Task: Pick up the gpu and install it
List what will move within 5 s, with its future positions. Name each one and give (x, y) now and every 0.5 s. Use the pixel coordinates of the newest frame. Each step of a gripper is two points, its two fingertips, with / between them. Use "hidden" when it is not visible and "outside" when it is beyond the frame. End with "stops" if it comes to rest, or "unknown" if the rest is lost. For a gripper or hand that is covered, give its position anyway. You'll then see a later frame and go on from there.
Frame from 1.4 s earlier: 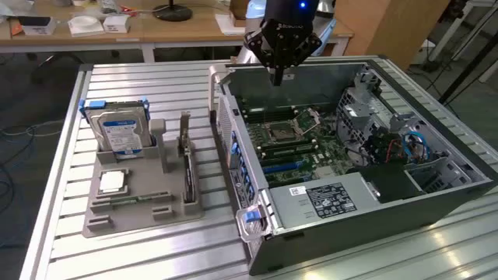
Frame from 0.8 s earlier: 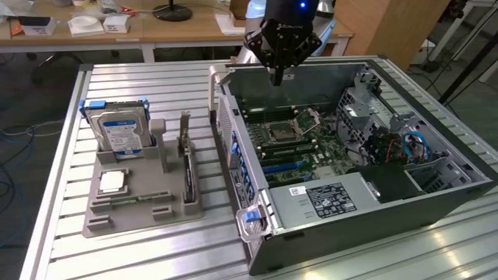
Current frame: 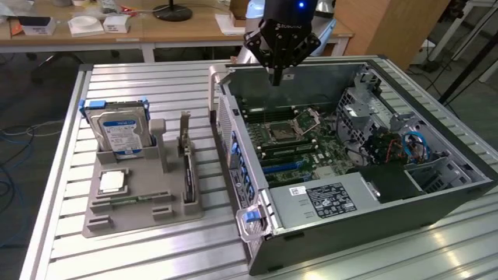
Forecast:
gripper: (273, 84)/(273, 84) (269, 85)/(268, 85) (264, 85)/(263, 85) (259, 86)/(259, 86) (253, 86)/(253, 86) (246, 87)/(246, 87) (241, 87)/(240, 87) (235, 88)/(235, 88) (230, 89)/(230, 89) (224, 89)/(224, 89) (219, 90)/(219, 90)

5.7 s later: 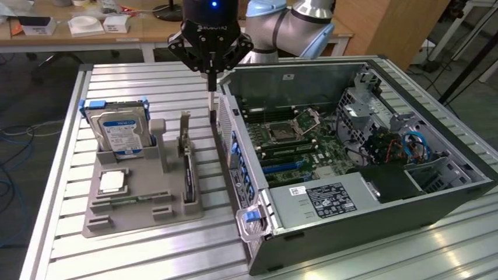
gripper: (212, 90)/(212, 90) (206, 91)/(206, 91) (200, 91)/(200, 91) (195, 92)/(194, 92) (189, 92)/(189, 92) (188, 93)/(187, 93) (188, 93)/(187, 93) (188, 93)/(187, 93) (190, 93)/(186, 93) (195, 92)/(180, 93) (200, 91)/(175, 92)

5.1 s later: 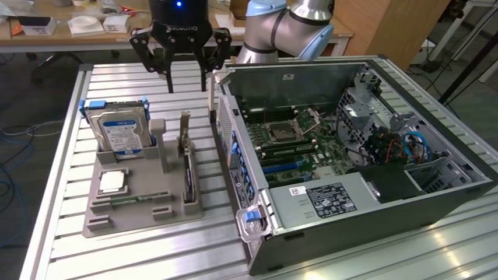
gripper: (201, 91)/(174, 92) (203, 91)/(172, 92) (203, 93)/(172, 95) (203, 98)/(173, 99) (204, 103)/(174, 104) (204, 106)/(174, 108) (204, 106)/(174, 108) (204, 106)/(174, 108) (204, 109)/(174, 111) (204, 112)/(175, 114) (204, 116)/(175, 117)

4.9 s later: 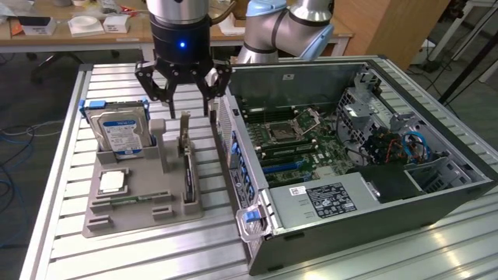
gripper: (204, 115)/(175, 117) (204, 119)/(176, 120) (204, 122)/(176, 124) (204, 126)/(176, 128) (204, 130)/(176, 132) (204, 133)/(176, 135) (204, 136)/(176, 138) (204, 139)/(177, 142) (204, 143)/(177, 145) (203, 147)/(176, 149) (203, 151)/(176, 153)

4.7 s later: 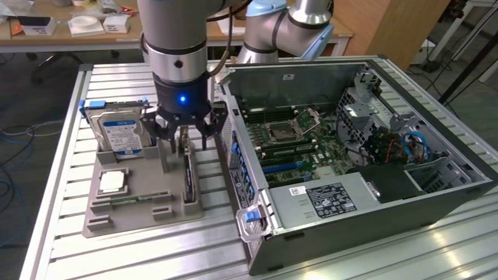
gripper: (203, 148)/(176, 151) (202, 152)/(175, 155) (202, 156)/(175, 159) (202, 160)/(175, 163) (202, 164)/(176, 166) (202, 167)/(176, 170) (202, 168)/(177, 171) (202, 169)/(177, 171) (201, 170)/(179, 172) stops

